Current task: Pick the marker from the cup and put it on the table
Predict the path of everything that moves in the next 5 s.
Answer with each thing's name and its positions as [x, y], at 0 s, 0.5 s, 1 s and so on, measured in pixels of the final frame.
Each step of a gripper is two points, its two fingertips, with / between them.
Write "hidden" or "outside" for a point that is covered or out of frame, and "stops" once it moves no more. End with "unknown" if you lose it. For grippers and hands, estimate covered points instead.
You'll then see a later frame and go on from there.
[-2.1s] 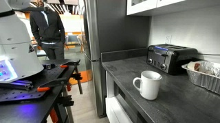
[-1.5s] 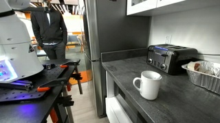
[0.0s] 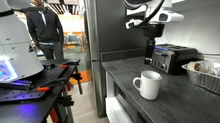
gripper: [147, 64]/[147, 59] [148, 71]/[148, 67] [147, 76]/[148, 72] [148, 80]/[148, 75] [150, 81]/[150, 78] [151, 80]/[151, 80] [151, 80]/[151, 80] [150, 84]/[150, 79] [151, 82]/[151, 82] [153, 79]/[153, 79] [153, 79]/[153, 75]

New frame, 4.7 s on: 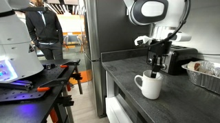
gripper: [154, 78]/[154, 78] [153, 80]/[153, 75] [154, 81]/[156, 74] [153, 81]/[154, 77] [154, 83]/[156, 78] [155, 83]/[155, 81] [156, 81]/[156, 81] [155, 80]/[155, 78] [154, 82]/[156, 77] [156, 83]/[157, 79] [157, 84]/[158, 82]

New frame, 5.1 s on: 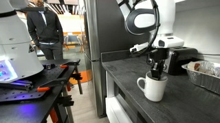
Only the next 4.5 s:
gray marker with red cap: [157, 87] [157, 87] [160, 82] [162, 69] [156, 54] [140, 48] [137, 61] [134, 68] [135, 74] [135, 74]
gripper: [157, 84]/[158, 82] [158, 84]/[158, 82] [160, 80]/[161, 78] [162, 69]/[163, 67] [159, 52]/[159, 51] [140, 46]/[141, 45] [139, 61]/[139, 60] [136, 67]/[136, 66] [143, 67]/[141, 63] [148, 57]/[145, 52]

